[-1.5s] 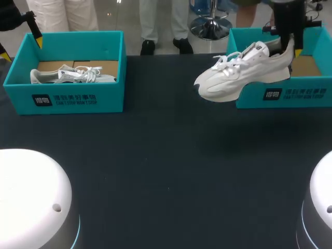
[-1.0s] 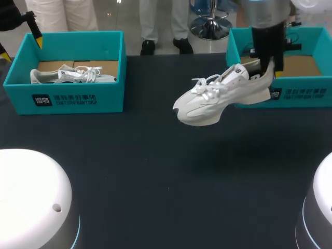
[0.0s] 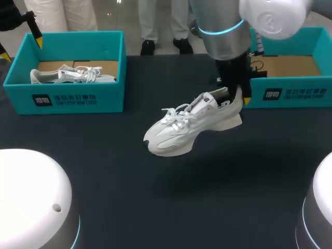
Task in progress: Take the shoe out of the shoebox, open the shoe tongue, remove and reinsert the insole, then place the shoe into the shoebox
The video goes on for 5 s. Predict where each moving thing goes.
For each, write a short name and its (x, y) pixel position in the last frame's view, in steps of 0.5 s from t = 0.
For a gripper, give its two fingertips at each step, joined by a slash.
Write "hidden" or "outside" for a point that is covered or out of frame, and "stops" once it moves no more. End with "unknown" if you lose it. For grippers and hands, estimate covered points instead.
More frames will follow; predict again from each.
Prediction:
white sneaker: (193, 123) (188, 134) (183, 144) (177, 156) (173, 166) (171, 173) stops
robot's right gripper: (241, 103)/(245, 103) (241, 105)/(245, 104) (233, 124)/(237, 124) (226, 137)/(229, 137) (215, 145)/(218, 145) (214, 155)/(217, 155) (210, 156)/(219, 156) (196, 147)/(224, 147) (203, 133)/(233, 136) (204, 133)/(234, 137) (200, 128)/(229, 122)

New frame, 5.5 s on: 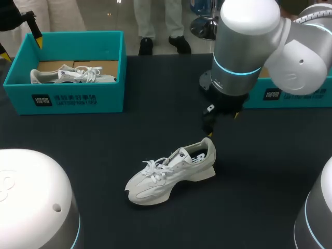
robot's right gripper: (209, 134)/(231, 118) (210, 131)/(224, 111) (233, 133)/(235, 110) (245, 139)/(246, 115) (245, 137)/(245, 113) (253, 143)/(250, 119) (255, 157)/(250, 132) (257, 164)/(252, 140) stops

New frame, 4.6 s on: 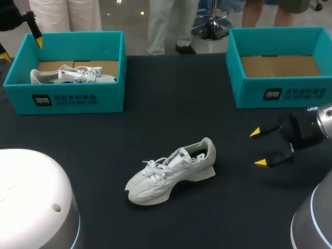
white sneaker: (171, 174) (171, 174) (171, 174) (171, 174) (171, 174) (171, 174) (171, 174) (171, 174) (172, 172) (179, 167) (191, 164)
robot's right gripper: (256, 163)/(252, 139) (253, 164)/(248, 140) (242, 163)/(234, 139) (230, 163)/(219, 141) (221, 165)/(210, 144) (214, 166)/(202, 146) (208, 170)/(196, 149) (204, 172)/(193, 152) (201, 171)/(192, 154) (210, 169)/(203, 151) (222, 170)/(219, 151)

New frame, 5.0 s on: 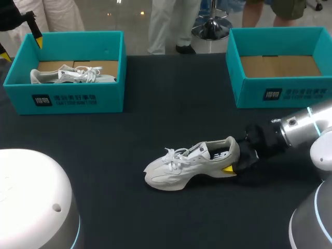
robot's left gripper: (38, 48)/(11, 59) (38, 48)/(11, 59) (38, 48)/(11, 59) (38, 48)/(11, 59) (38, 48)/(11, 59) (36, 51)/(14, 68) (55, 72)/(42, 92) (64, 79)/(52, 99) (65, 82)/(60, 102) (75, 97)/(86, 113) (76, 103)/(93, 115)

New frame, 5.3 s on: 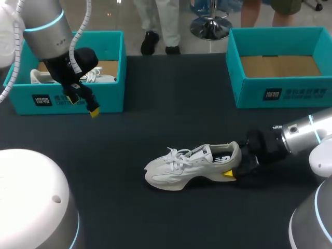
robot's left gripper: (76, 103)/(94, 115) (89, 109)/(114, 112) (107, 126)/(133, 126) (133, 142)/(159, 142) (151, 143)/(178, 143) (153, 142)/(180, 142) (166, 146)/(193, 145) (179, 149)/(208, 148) (186, 151)/(214, 150) (183, 155)/(211, 154) (177, 157)/(205, 155)

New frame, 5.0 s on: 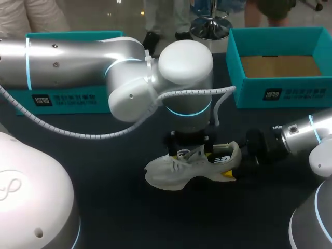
robot's left gripper: (177, 157)/(205, 155) (190, 159)/(197, 158) (194, 154)/(195, 154) (177, 152)/(178, 151) (162, 154)/(163, 154) (155, 162)/(156, 162) (155, 164)/(167, 161) (151, 158)/(178, 154) (158, 143)/(183, 149) (169, 134)/(186, 150) (174, 130)/(181, 152)

